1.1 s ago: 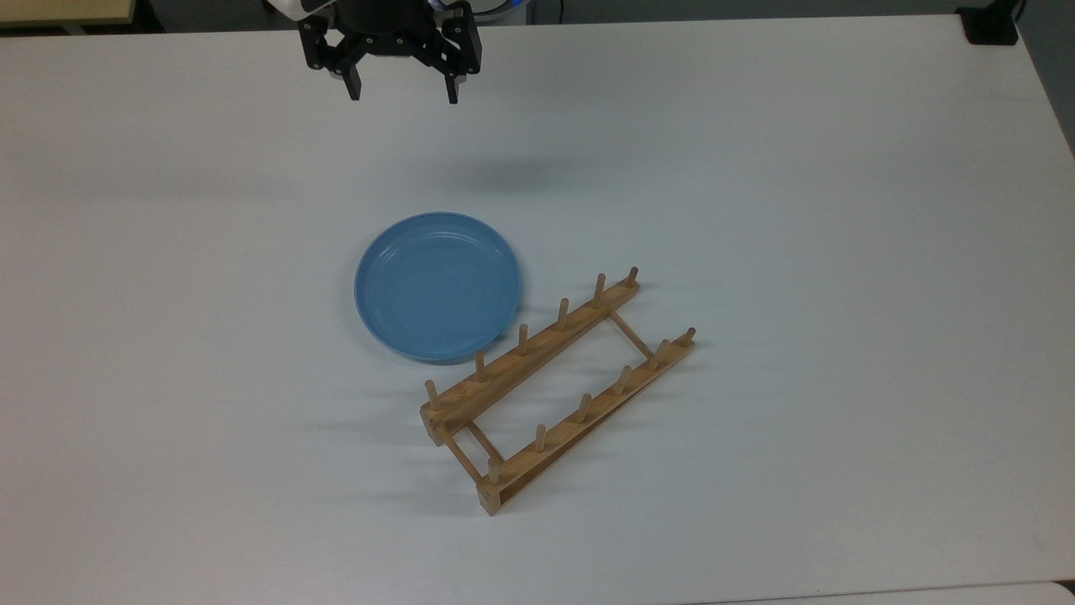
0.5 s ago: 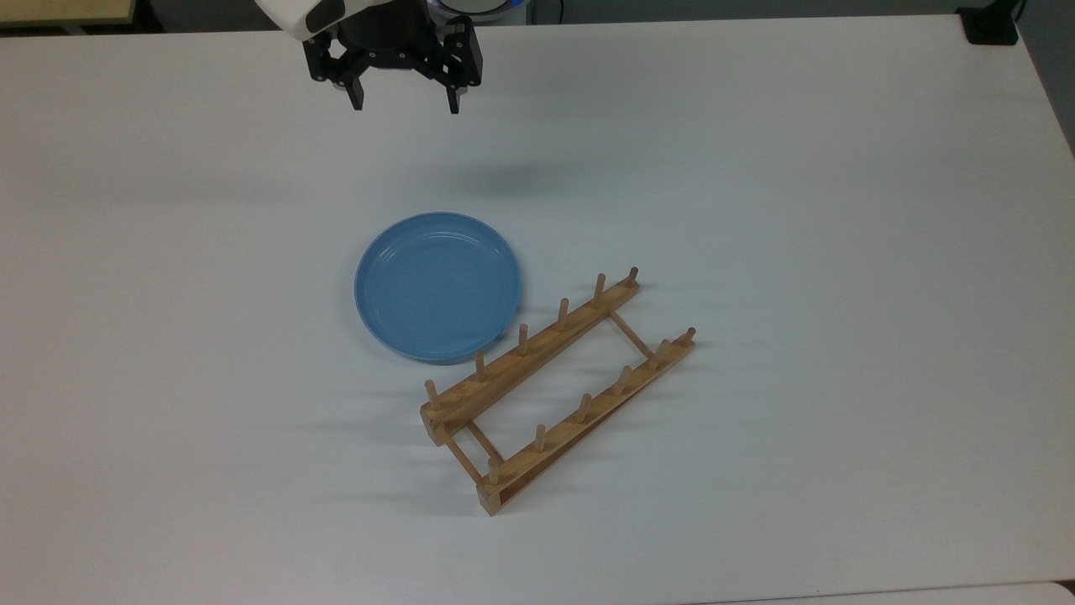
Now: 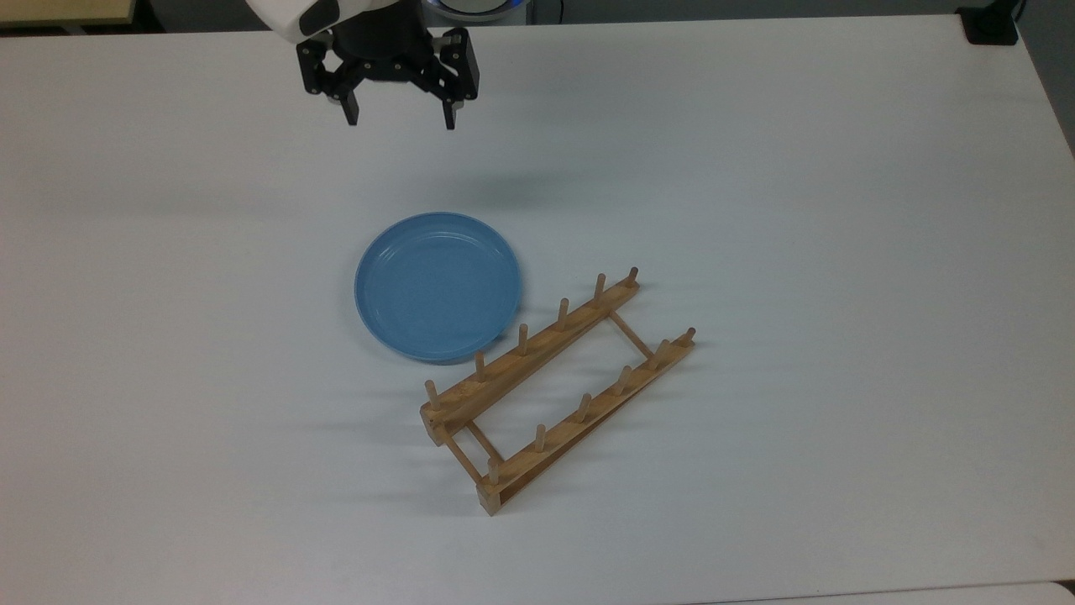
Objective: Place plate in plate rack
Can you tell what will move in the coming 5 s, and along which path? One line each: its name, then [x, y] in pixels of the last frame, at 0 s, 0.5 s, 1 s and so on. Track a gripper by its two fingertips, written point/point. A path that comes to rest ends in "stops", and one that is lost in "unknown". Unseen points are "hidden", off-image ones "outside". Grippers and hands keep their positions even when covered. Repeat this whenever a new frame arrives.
blue plate: [438, 287] [438, 287] [438, 287] [438, 287] [438, 287] [437, 288] [433, 291] [428, 276] [390, 237] [344, 202] [367, 217]
gripper: [357, 120]/[445, 123] [306, 162]/[391, 167] [279, 229]/[349, 227] [298, 255]/[356, 253] [325, 272]/[375, 271] [339, 285]/[375, 284] [355, 287]/[359, 287] [350, 281]/[354, 280] [310, 232]/[314, 231] [223, 188]/[229, 187] [219, 181]/[226, 182]

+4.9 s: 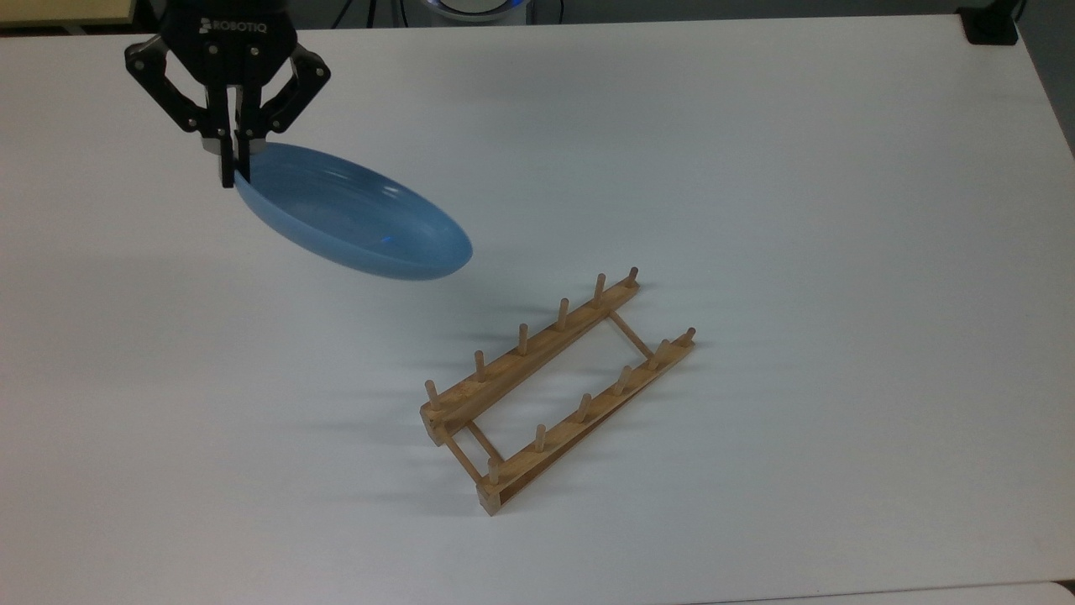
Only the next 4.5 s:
blue plate: [353, 212] [415, 236] [503, 243] [523, 299] [548, 313] [560, 328] stops
gripper: [228, 183]/[234, 183] [296, 183]/[303, 184] [423, 182]/[428, 184] [470, 254]/[474, 255] [503, 270]/[506, 272] [530, 291]/[534, 291] [518, 291]/[557, 304] [561, 248]/[644, 282] [558, 171]/[656, 189] [412, 69]/[506, 82]

